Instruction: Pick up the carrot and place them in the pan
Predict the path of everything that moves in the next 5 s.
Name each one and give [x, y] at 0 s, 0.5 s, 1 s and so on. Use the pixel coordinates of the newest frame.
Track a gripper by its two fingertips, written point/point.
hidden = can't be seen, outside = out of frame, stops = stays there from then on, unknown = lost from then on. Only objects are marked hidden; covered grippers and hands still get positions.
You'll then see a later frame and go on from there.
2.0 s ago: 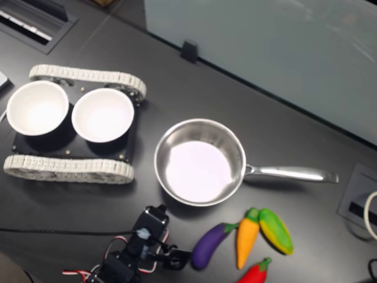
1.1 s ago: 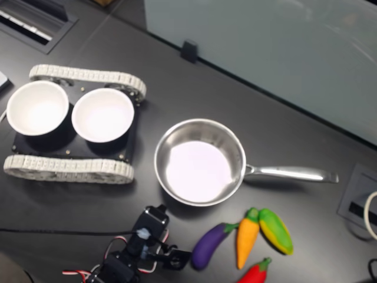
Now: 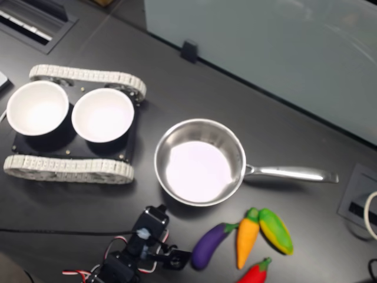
robot's right gripper: [167, 203]/[166, 203] [167, 203]/[166, 203] [163, 203]/[162, 204] [164, 206]/[163, 206] [169, 207]/[168, 208] [175, 205]/[173, 206] [184, 204]/[183, 205] [199, 206]/[197, 207] [219, 212]/[217, 212] [232, 220]/[229, 221] [241, 227]/[238, 227]

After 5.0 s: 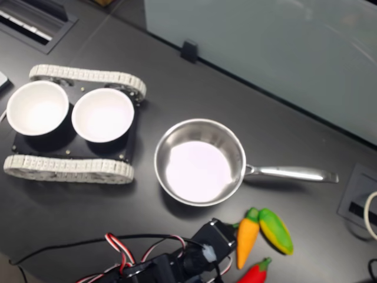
robot's right gripper: [241, 227]/[238, 227] [264, 236]/[248, 238] [289, 239]/[248, 244] [291, 241]/[248, 247] [286, 240]/[244, 249] [282, 233]/[239, 248] [275, 227]/[233, 252] [279, 228]/[237, 260] [284, 229]/[244, 263] [283, 228]/[245, 262] [280, 226]/[244, 258]

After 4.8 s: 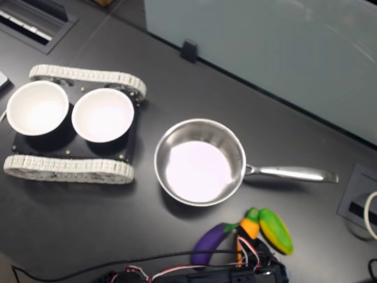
orange toy carrot: [247, 237] [247, 237] [247, 237] [248, 237] [248, 236] [249, 233] [256, 233] [256, 234] [257, 236] [262, 238] [268, 241]
purple toy eggplant: [210, 245] [210, 245] [210, 245] [211, 245] [212, 244] [219, 246] [228, 251] [227, 252] stops
green and yellow toy papaya: [276, 231] [276, 231] [276, 231] [276, 231] [278, 232] [281, 234] [286, 237] [288, 238] [290, 240] [292, 241] [296, 248]
robot's right gripper: [280, 226]/[244, 259] [276, 217]/[242, 250] [265, 218]/[233, 253] [263, 220]/[232, 255] [262, 223]/[232, 255] [254, 231]/[232, 253] [246, 244]/[236, 254] [240, 250]/[235, 254] [250, 243]/[235, 257] [239, 254]/[236, 257] [242, 246]/[239, 248]

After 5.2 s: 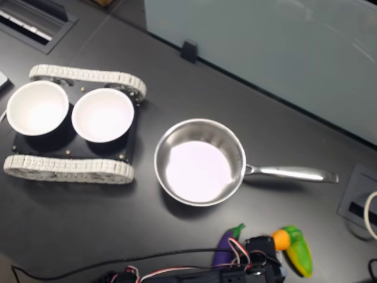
orange toy carrot: [272, 242] [282, 231] [285, 218] [275, 201] [247, 181] [222, 168] [209, 163] [203, 160] [200, 160] [196, 173] [192, 184]
robot's right gripper: [246, 240]/[243, 242] [261, 226]/[258, 227] [268, 207]/[265, 208] [263, 183]/[259, 185] [237, 158]/[235, 159] [220, 154]/[217, 155] [206, 151]/[203, 153] [200, 151]/[198, 153] [205, 141]/[194, 152] [200, 132]/[184, 151] [203, 121]/[178, 150]

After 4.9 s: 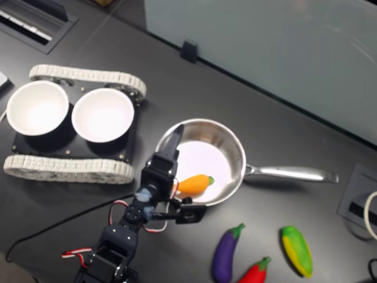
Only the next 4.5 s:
robot's right gripper: [202, 122]/[179, 150] [200, 126]/[178, 152] [183, 147]/[180, 151] [181, 152]/[181, 153] [175, 161]/[175, 161] [173, 172]/[172, 172] [170, 185]/[169, 186] stops

